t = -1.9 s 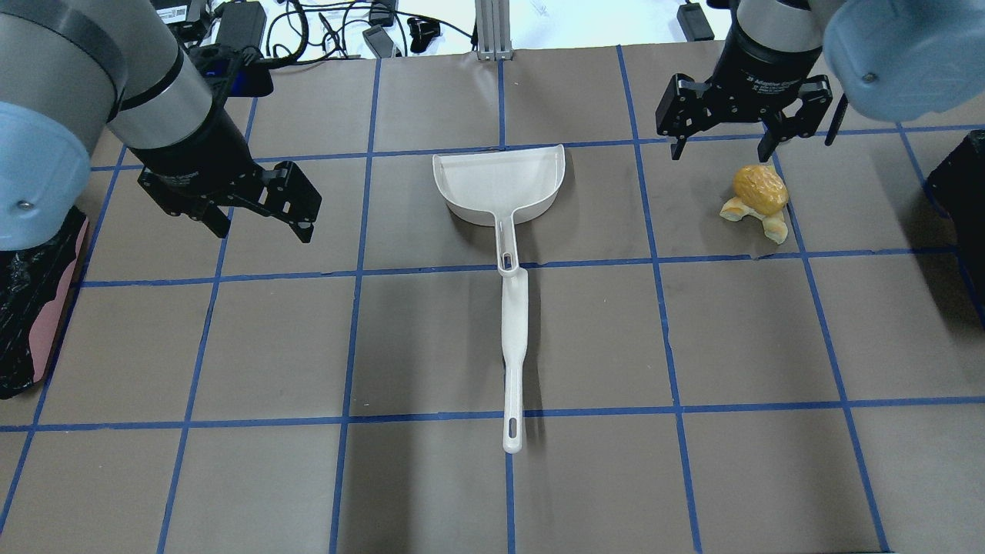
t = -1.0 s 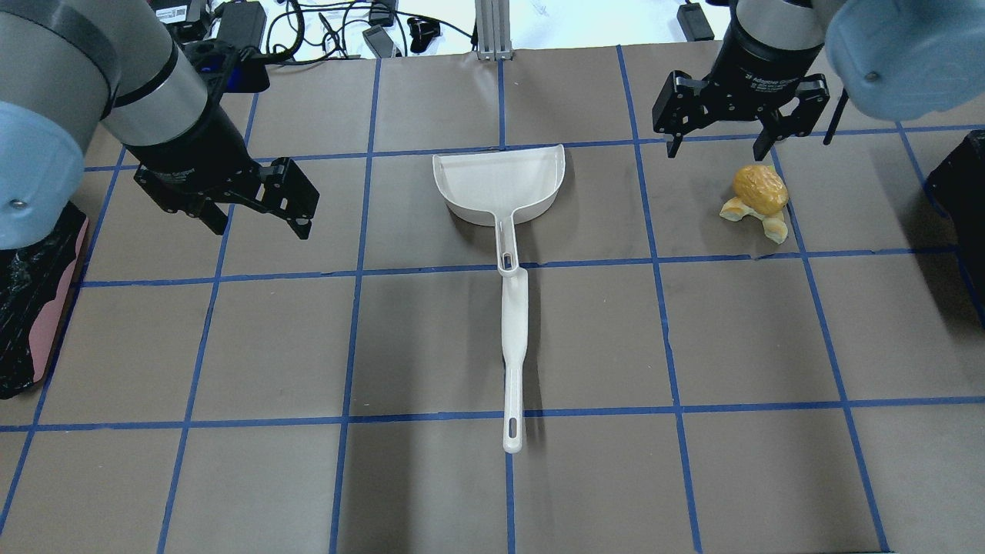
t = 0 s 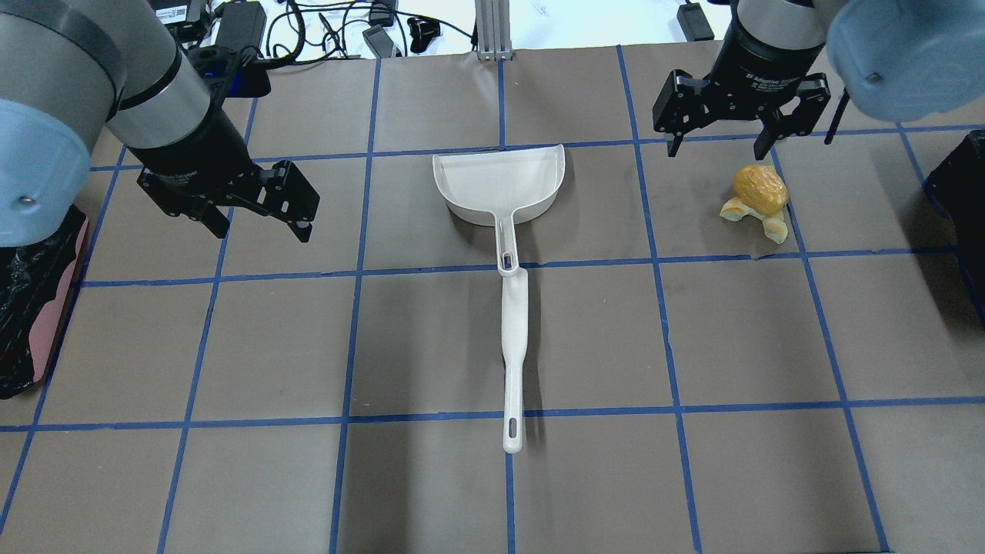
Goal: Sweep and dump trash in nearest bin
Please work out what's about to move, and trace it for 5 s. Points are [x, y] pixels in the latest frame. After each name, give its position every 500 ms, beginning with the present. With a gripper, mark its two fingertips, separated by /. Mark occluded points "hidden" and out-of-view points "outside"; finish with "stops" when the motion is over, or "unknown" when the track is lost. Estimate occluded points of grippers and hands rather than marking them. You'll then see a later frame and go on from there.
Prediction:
robot's left gripper: [228, 232]/[305, 235] [234, 236]/[309, 239] [257, 263]/[329, 266] [308, 292]/[378, 296] [374, 339]/[443, 347] [420, 389]/[488, 394] [450, 401]/[517, 405] [474, 407]/[539, 414] [482, 420]/[543, 428] [492, 428]/[533, 434] [502, 427]/[521, 429]
robot's right gripper: [673, 153]/[752, 156] [665, 157]/[743, 160] [612, 150]/[685, 152] [537, 164]/[600, 169] [481, 200]/[539, 201] [480, 230]/[535, 226] [482, 245]/[535, 240] [486, 249]/[531, 244] [489, 248]/[530, 244] [493, 253]/[528, 250] [499, 254]/[522, 252]

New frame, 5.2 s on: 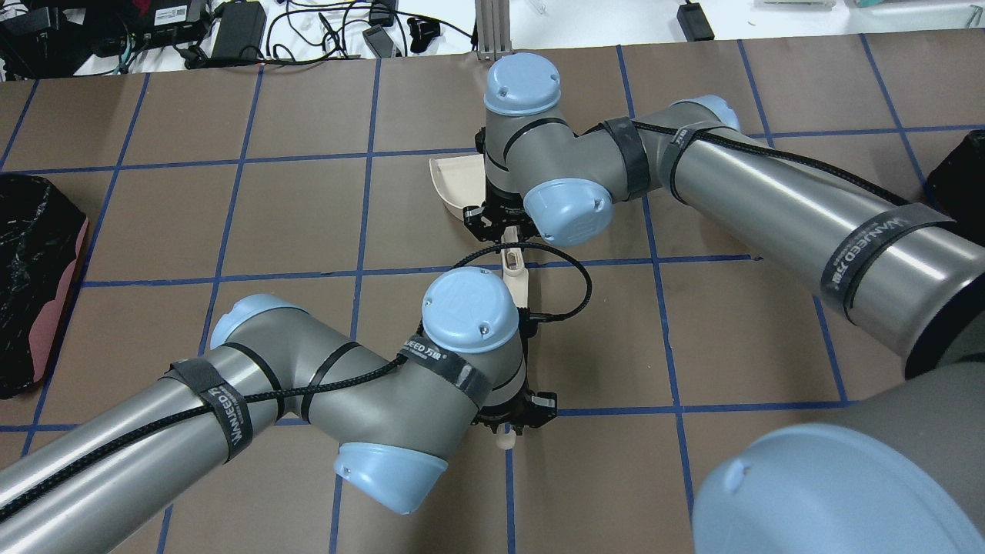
white dustpan: [499, 192] [539, 166] [579, 139] [647, 138] [722, 142] [797, 147] [844, 163] [878, 182] [868, 188] [859, 193] [849, 199]
white hand brush: [511, 351] [486, 329] [461, 308] [466, 271] [479, 230] [492, 189] [542, 180] [602, 182] [640, 191] [677, 200] [714, 208]
robot's left gripper: [498, 427]/[518, 428] [485, 422]/[504, 421] [459, 391]/[478, 388] [455, 328]/[475, 325] [463, 297]/[483, 294] [491, 264]/[510, 260] [554, 245]/[573, 239] [613, 255]/[631, 249] [673, 259]/[689, 253] [713, 266]/[730, 259] [736, 271]/[753, 264]
robot's right gripper: [500, 253]/[520, 251] [516, 230]/[536, 228] [598, 199]/[618, 194] [718, 179]/[737, 168] [821, 172]/[834, 158] [900, 182]/[909, 166] [980, 191]/[983, 173] outside outside [983, 213]/[983, 196] [966, 212]/[965, 195]

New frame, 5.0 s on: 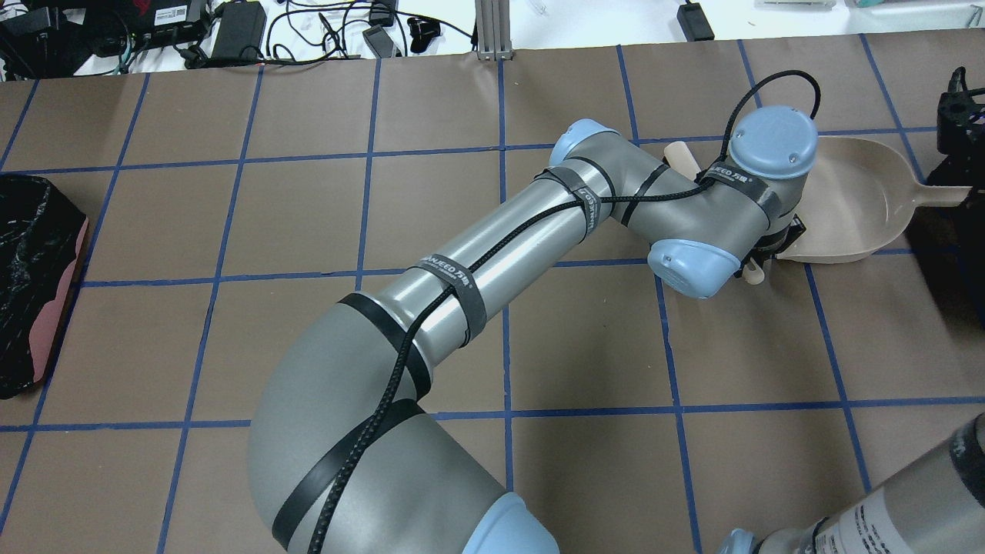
white hand brush: [713, 208] [735, 209] [770, 210] [815, 219] [852, 225] [878, 233] [898, 241] [897, 254] [882, 271] [858, 266] [835, 261]
round orange-yellow food piece: hidden hidden hidden [817, 168] [832, 174] [833, 175] [831, 177] [831, 176] [831, 172] [837, 164] [842, 156]
pale curved bread piece: hidden hidden hidden hidden [803, 206] [815, 207] [822, 209] [815, 208] [809, 206] [813, 197] [817, 189]
yellow-green sponge: hidden hidden hidden hidden [790, 193] [809, 197] [827, 208] [819, 216] [808, 222] [813, 218] [818, 213]
robot's left gripper: [736, 271]/[753, 264] [757, 269]/[774, 262] [796, 274]/[814, 266] [845, 287]/[864, 279] [893, 296]/[913, 286] [936, 307]/[957, 295] [978, 314]/outside [959, 325]/[980, 312] [954, 356]/[972, 342] [981, 384]/outside [943, 362]/[962, 348]
robot's right gripper: [967, 211]/[966, 194] [953, 221]/[952, 205] [950, 221]/[949, 205] [947, 223]/[946, 207] [946, 225]/[946, 209] [947, 225]/[946, 209] [946, 225]/[946, 210] [945, 227]/[944, 211] [943, 228]/[943, 212] [941, 229]/[941, 214] [949, 222]/[950, 206]

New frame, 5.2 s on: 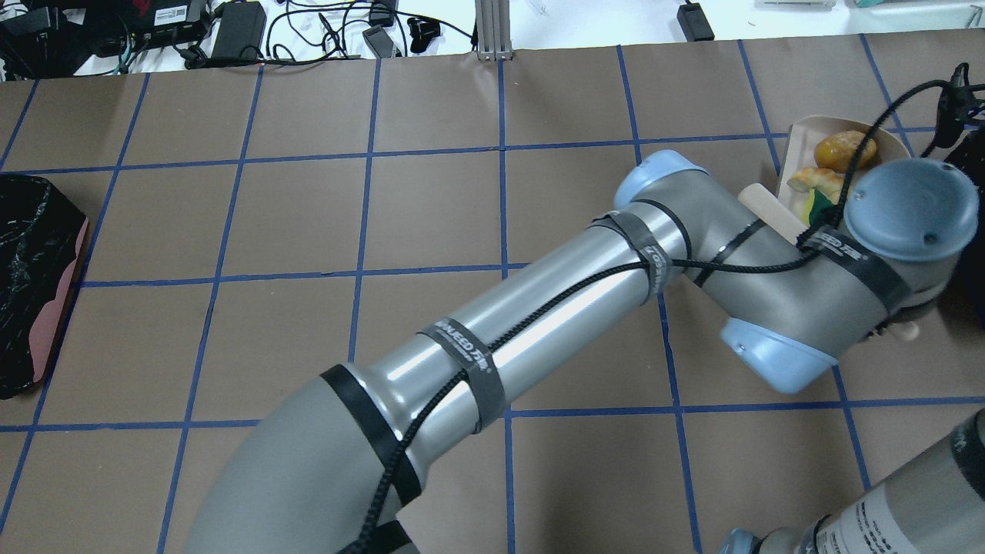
white dustpan: [850, 182] [908, 159] [962, 138] hidden hidden hidden hidden hidden hidden hidden hidden
white hand brush: [823, 259] [715, 219] [612, 185] [575, 242] [539, 299] [513, 340] [509, 347] [505, 353] [505, 356] [506, 362] [509, 369]
round orange-yellow food piece: [845, 152] [905, 125] [962, 100] hidden hidden hidden hidden hidden hidden hidden hidden
pale curved bread piece: [819, 185] [884, 164] [945, 145] hidden hidden hidden hidden hidden hidden hidden hidden
yellow-green sponge: [820, 211] [887, 194] [950, 178] hidden hidden hidden hidden hidden hidden hidden hidden
robot's left gripper: [878, 326]/[897, 313] [738, 270]/[757, 260] [621, 265]/[640, 258] [555, 329]/[574, 325] [515, 399]/[535, 397] [504, 420]/[525, 420] [493, 425]/[513, 426] [492, 430]/[511, 430] [491, 432]/[511, 432] [491, 438]/[511, 439] [490, 444]/[512, 445]
robot's right gripper: [960, 206]/[961, 190] outside outside outside outside outside outside outside outside outside outside

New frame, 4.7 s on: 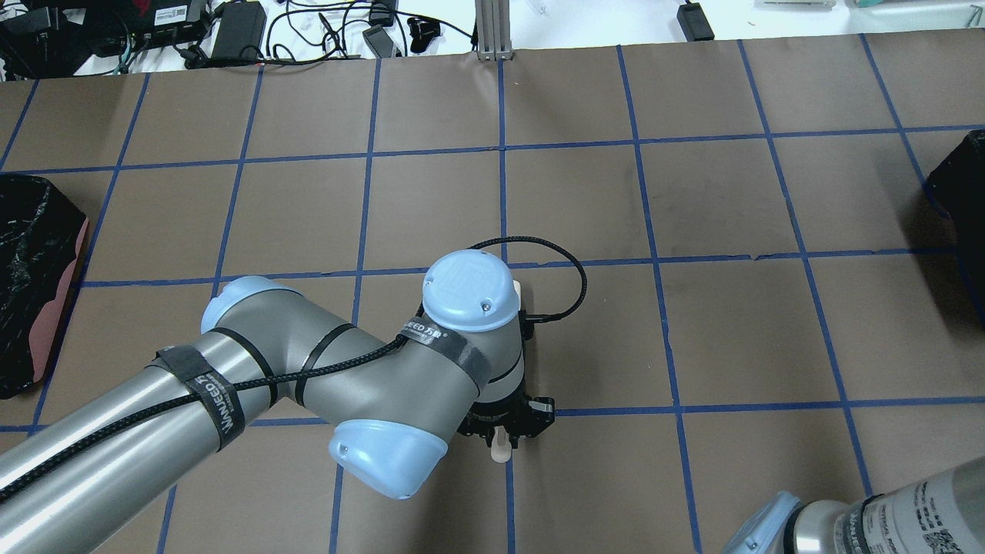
white dustpan: hidden hidden [957, 105] [878, 62] [785, 57] [692, 99] [598, 142] [514, 182] [508, 200] [502, 192] [500, 190]
robot's left gripper: [492, 441]/[512, 441] [489, 444]/[512, 444] [478, 424]/[523, 425] [429, 348]/[500, 354] [307, 236]/[382, 227] [235, 215]/[307, 210] [220, 206]/[293, 201] [214, 193]/[286, 194] stops
robot's right gripper: outside outside outside outside [867, 92]/[884, 74] [684, 144]/[703, 134] [569, 188]/[590, 185] [511, 252]/[532, 251] [503, 265]/[524, 265] [499, 256]/[519, 256] [500, 257]/[520, 256]

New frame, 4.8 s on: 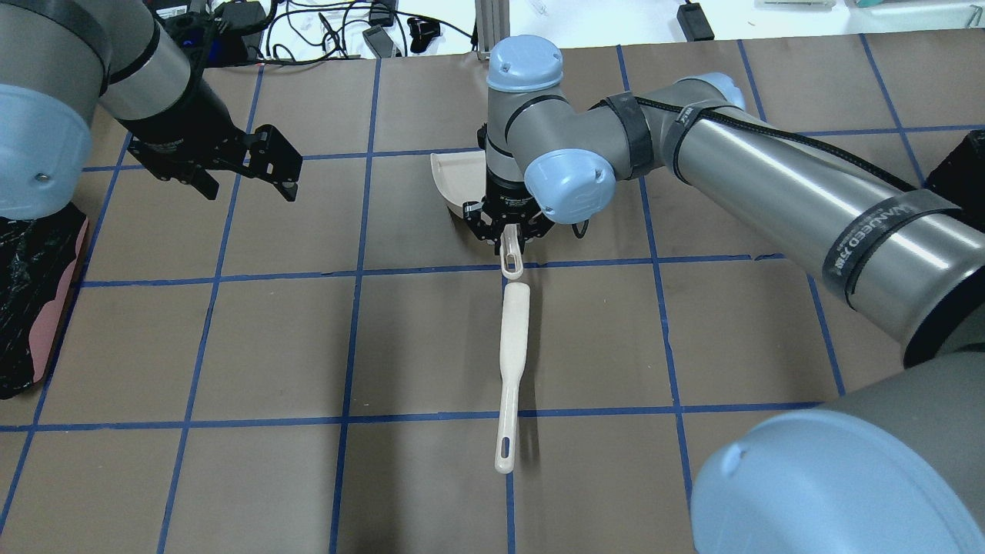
robot's left gripper: [218, 193]/[291, 194] [218, 197]/[292, 198] [217, 198]/[291, 199] [211, 196]/[287, 196] [206, 220]/[282, 222] [205, 223]/[282, 225] stops

